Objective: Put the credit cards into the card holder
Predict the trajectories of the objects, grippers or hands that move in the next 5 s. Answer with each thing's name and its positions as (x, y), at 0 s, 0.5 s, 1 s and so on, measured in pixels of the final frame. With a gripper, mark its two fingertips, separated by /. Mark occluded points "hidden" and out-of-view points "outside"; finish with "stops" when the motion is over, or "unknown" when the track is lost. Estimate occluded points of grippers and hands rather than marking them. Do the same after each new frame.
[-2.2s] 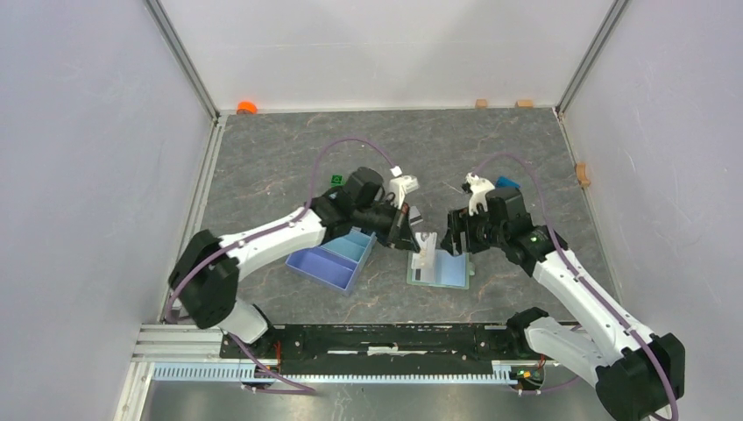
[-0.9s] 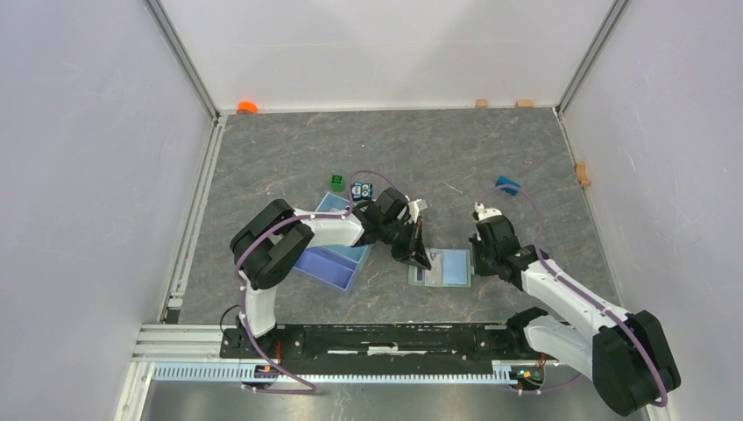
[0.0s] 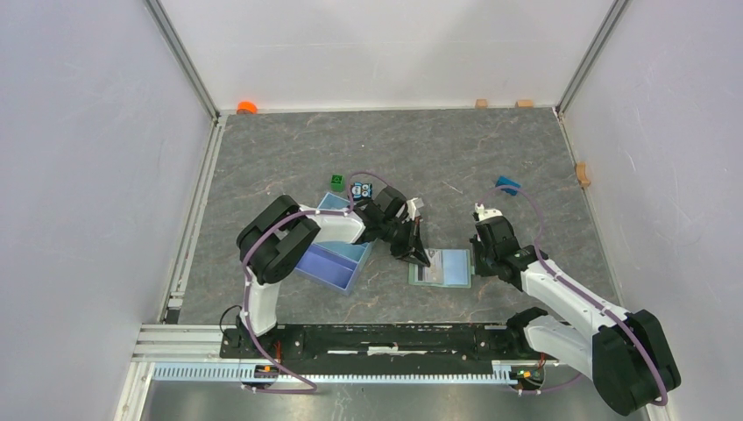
robot's right gripper: (479, 265)/(479, 265) (479, 265)/(479, 265) (479, 265)/(479, 265) (479, 265)/(479, 265) (479, 265)/(479, 265) (479, 266)/(479, 266) (479, 265)/(479, 265) (468, 256)/(484, 255) (453, 259)/(465, 259) (448, 260)/(463, 260) (443, 259)/(460, 260)

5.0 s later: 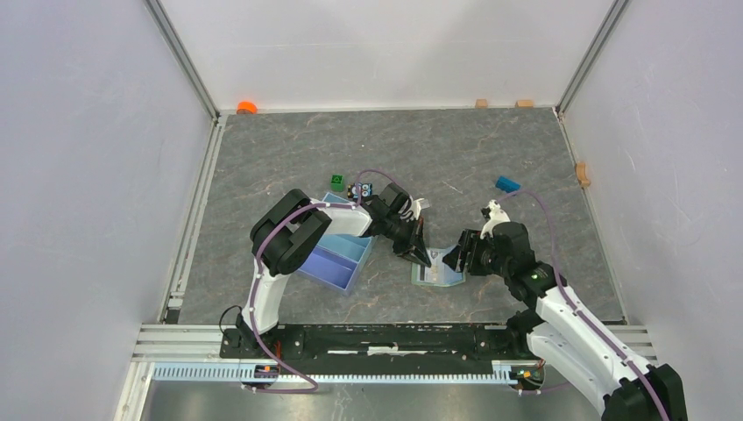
robot's right gripper: (443, 259)/(460, 260) (455, 263)/(457, 264) (465, 269)/(465, 269) stops

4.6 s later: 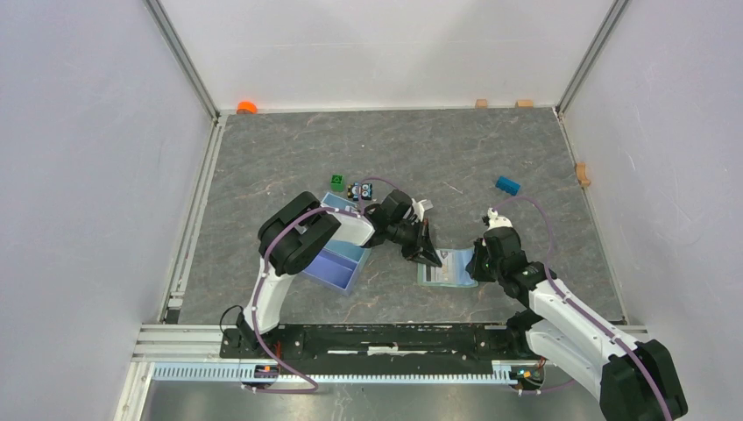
robot's left gripper: (441, 265)/(441, 265) (443, 266)/(443, 266) (443, 264)/(447, 264) (433, 262)/(443, 262) (439, 268)/(447, 268) (442, 269)/(450, 270) (450, 270)/(457, 270) (456, 269)/(463, 269) (440, 258)/(450, 259) (435, 259)/(442, 260) (435, 260)/(441, 261)

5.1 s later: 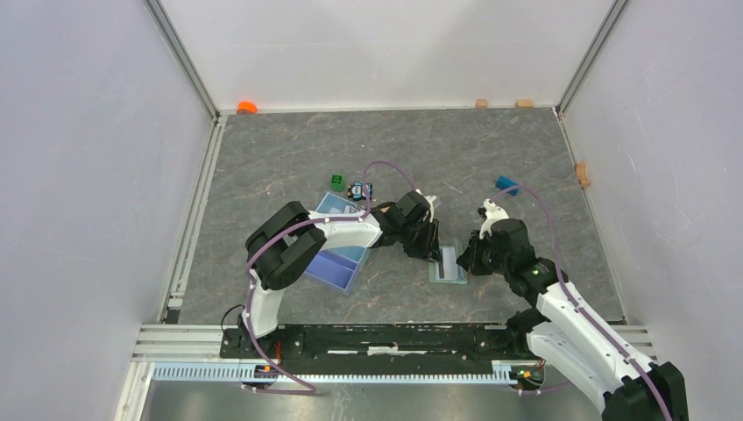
robot's left gripper: (435, 260)/(441, 261) (432, 257)/(442, 259) (441, 248)/(452, 249) (448, 249)/(455, 249) (449, 249)/(455, 249) (448, 250)/(453, 250) (440, 253)/(449, 254) (423, 234)/(443, 238) (331, 206)/(354, 205) (309, 207)/(330, 209) (314, 208)/(328, 209)
robot's right gripper: (459, 260)/(460, 260) (461, 258)/(461, 258) (458, 259)/(459, 259) (458, 258)/(458, 258) (459, 258)/(459, 258) (478, 259)/(482, 260) (478, 257)/(500, 259) (468, 237)/(490, 237) (428, 241)/(448, 233) (376, 212)/(391, 197) (353, 213)/(366, 198)

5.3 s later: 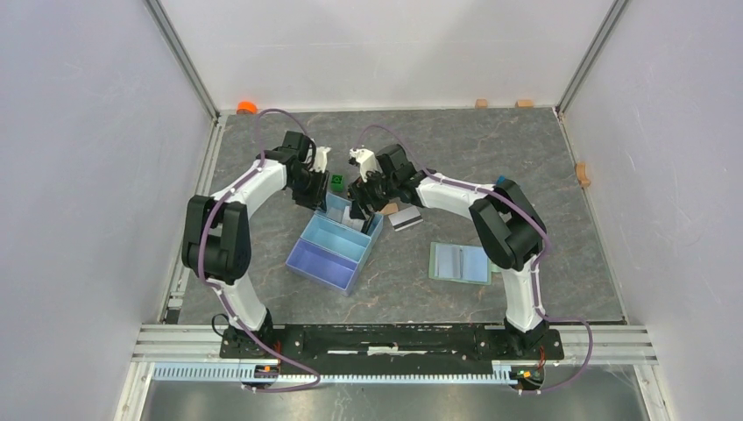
white patterned credit card: (353, 217) (356, 217) (358, 216) (368, 212) (396, 203) (414, 229) (419, 245) (420, 249) (425, 250) (438, 252) (467, 247)
robot's left gripper: (319, 209)/(325, 210) (325, 208)/(325, 208) (326, 208)/(326, 208) (325, 207)/(326, 208) (314, 182)/(338, 191) (390, 214)/(402, 236) (408, 240)/(411, 249) (415, 252)/(415, 252) (424, 256)/(424, 256) (423, 256)/(433, 268) (424, 259)/(441, 266)
robot's right gripper: (353, 214)/(366, 201) (359, 207)/(373, 194) (361, 203)/(365, 199) (362, 199)/(362, 199) (389, 186)/(389, 186) (423, 218)/(423, 218) (421, 234)/(421, 234) (423, 240)/(431, 224) (429, 255)/(434, 247) (437, 251)/(437, 251) (472, 246)/(472, 246)

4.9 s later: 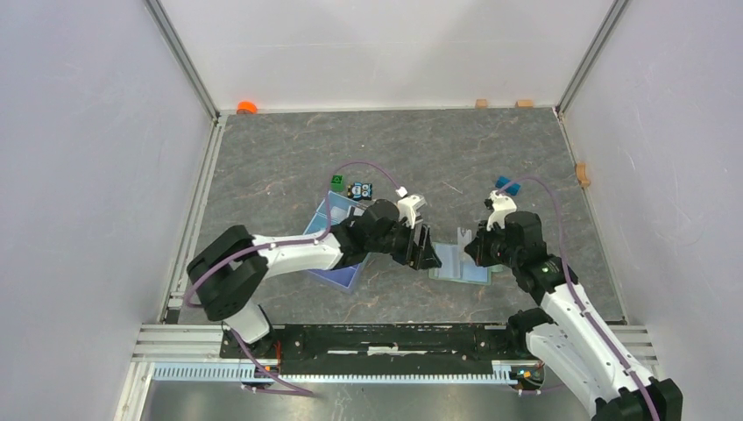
white patterned credit card: (466, 244) (471, 253) (470, 255) (467, 259) (467, 258) (464, 258) (463, 256) (462, 259) stops
robot's right gripper: (466, 248)/(466, 248) (472, 256)/(472, 256) (472, 256)/(472, 256) (466, 263)/(466, 263) (468, 260)/(468, 260) (465, 260)/(465, 260) (465, 258)/(465, 258) (463, 262)/(463, 262) stops

